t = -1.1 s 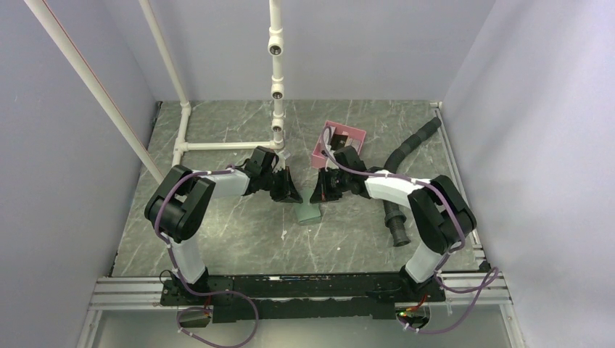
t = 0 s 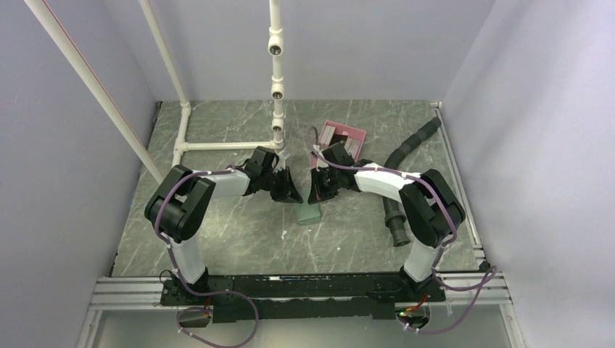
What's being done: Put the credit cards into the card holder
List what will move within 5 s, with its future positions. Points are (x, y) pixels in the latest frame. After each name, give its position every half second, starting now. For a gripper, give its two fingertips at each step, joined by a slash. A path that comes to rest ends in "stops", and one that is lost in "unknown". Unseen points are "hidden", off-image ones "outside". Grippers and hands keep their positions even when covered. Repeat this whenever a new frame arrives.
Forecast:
green card holder: (307, 209) (307, 209) (307, 209) (307, 209) (306, 208) (306, 208) (304, 207) (288, 204) hidden (207, 193) (207, 193)
robot's left gripper: (302, 201)/(302, 201) (303, 201)/(303, 201) (303, 201)/(303, 201) (297, 202)/(297, 202) (293, 200)/(293, 200) (289, 200)/(293, 199) (287, 205)/(296, 202) (271, 197)/(281, 195) (223, 177)/(237, 176) (183, 153)/(204, 154) (160, 116)/(189, 124)
robot's right gripper: (309, 202)/(309, 202) (304, 206)/(304, 206) (303, 207)/(303, 207) (301, 208)/(301, 208) (299, 206)/(299, 206) (297, 182)/(307, 181) (308, 203)/(328, 202) (296, 201)/(305, 201) (216, 187)/(229, 186) (291, 135)/(320, 128) (390, 113)/(428, 105)

